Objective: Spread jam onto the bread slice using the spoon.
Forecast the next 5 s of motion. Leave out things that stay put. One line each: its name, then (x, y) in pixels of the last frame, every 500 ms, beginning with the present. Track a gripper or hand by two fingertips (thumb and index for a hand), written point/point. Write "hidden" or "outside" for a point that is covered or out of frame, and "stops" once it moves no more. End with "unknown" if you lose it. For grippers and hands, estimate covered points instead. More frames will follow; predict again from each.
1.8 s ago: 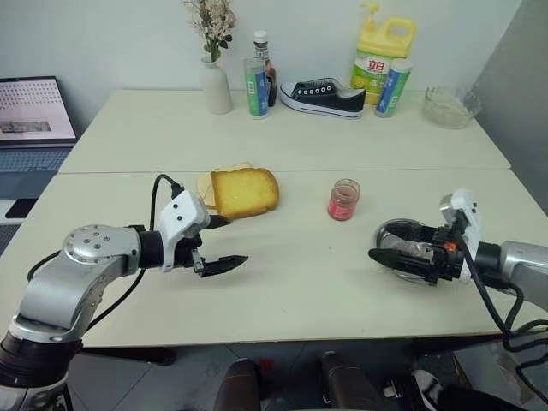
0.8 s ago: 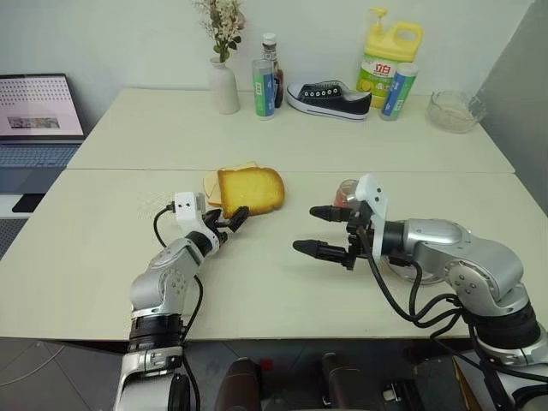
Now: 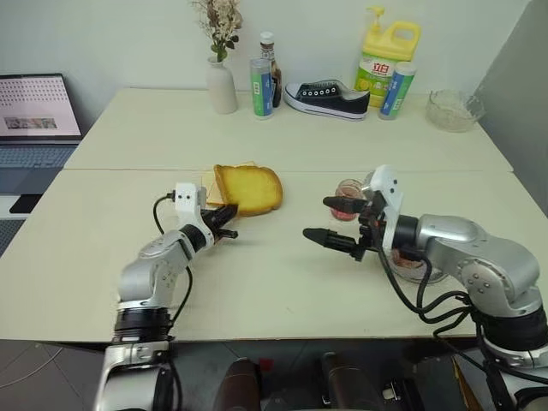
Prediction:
toasted bread slice: (248, 190) (295, 241) (328, 276) (335, 266) stops
metal spoon: hidden (432, 242) (432, 242) (432, 242) (432, 242) (432, 242) (429, 241) (428, 239) (431, 229) (404, 190) (363, 171)
left gripper: (235, 205)/(237, 208) (267, 236)/(271, 244) (297, 254)/(302, 264) (308, 233)/(310, 253) (305, 207)/(307, 242) (327, 220)/(334, 263) (324, 225)/(335, 268) (317, 223)/(330, 265) (307, 221)/(321, 261) (292, 207)/(311, 241) (290, 198)/(313, 228)
right gripper: (322, 201)/(302, 232) (373, 229)/(359, 264) (389, 244)/(372, 277) (406, 245)/(386, 274) (444, 240)/(417, 256) (461, 221)/(452, 226) (446, 213)/(449, 225) (438, 211)/(445, 227) (446, 203)/(450, 213) (417, 157)/(422, 168) (368, 137)/(372, 146)
human hand: outside (531, 386)/(533, 396) (520, 384)/(524, 395) (512, 383)/(519, 396) (513, 387)/(521, 400) (512, 385)/(519, 396) outside outside outside outside outside

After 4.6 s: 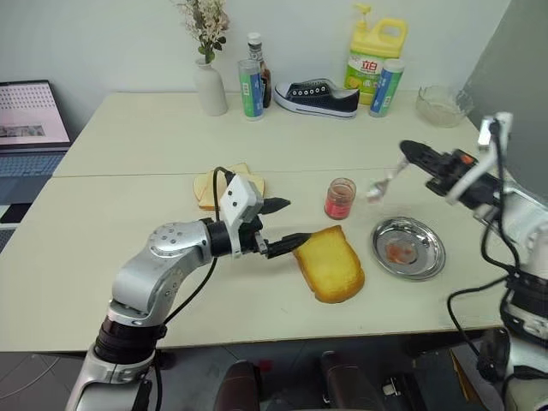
metal spoon: (388, 177) (356, 170) (350, 179) (346, 186) (342, 189) (345, 182) (354, 177) (362, 173) (371, 166) (349, 196) (338, 232)
left gripper: (291, 202)/(313, 234) (290, 197)/(313, 226) (286, 197)/(309, 227) (282, 197)/(304, 227) (280, 198)/(303, 228) (280, 193)/(303, 223) (280, 194)/(302, 225) (280, 194)/(301, 227) (279, 194)/(298, 227) (276, 226)/(285, 266) (275, 245)/(282, 287)
right gripper: (400, 143)/(404, 153) (360, 135)/(364, 144) (349, 151)/(353, 157) (340, 163)/(343, 169) (336, 167)/(339, 173) (348, 156)/(352, 165) (363, 152)/(366, 162) (378, 148)/(381, 158) (394, 143)/(396, 153) (362, 162)/(366, 173) (340, 198)/(345, 207)

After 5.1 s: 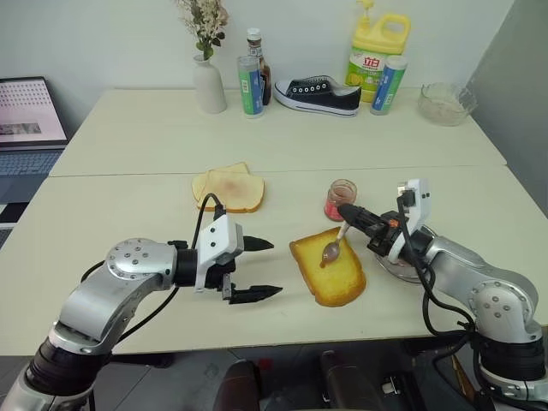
metal spoon: (337, 240) (347, 232) (352, 251) (357, 262) (357, 256) (360, 265) (353, 257) (337, 236) (357, 262) (342, 250) (380, 245)
left gripper: (275, 247)/(283, 289) (276, 241)/(287, 282) (276, 239)/(288, 279) (277, 237)/(290, 277) (278, 236)/(291, 276) (278, 237)/(291, 276) (279, 236)/(293, 275) (279, 234)/(294, 272) (279, 233)/(294, 272) (285, 234)/(299, 273) (308, 233)/(319, 274)
right gripper: (337, 208)/(342, 217) (345, 201)/(350, 210) (354, 219)/(359, 227) (361, 228)/(366, 237) (364, 224)/(370, 233) (365, 233)/(371, 242) (357, 224)/(363, 233) (342, 204)/(348, 213) (359, 229)/(364, 237) (345, 218)/(350, 227) (390, 215)/(394, 225)

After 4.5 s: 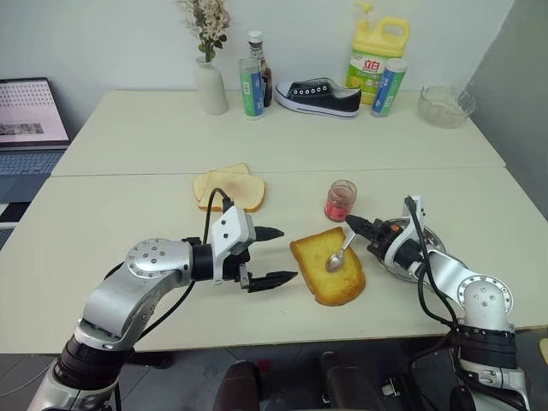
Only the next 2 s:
metal spoon: (342, 250) (380, 245) (418, 240) (432, 238) (414, 245)
left gripper: (285, 234)/(299, 273) (308, 233)/(319, 274) (331, 232)/(339, 274) (344, 230)/(349, 274) (337, 226)/(345, 267)
right gripper: (345, 218)/(350, 227) (390, 215)/(394, 225) (435, 212)/(437, 223) (453, 209)/(456, 222) (443, 203)/(450, 226)

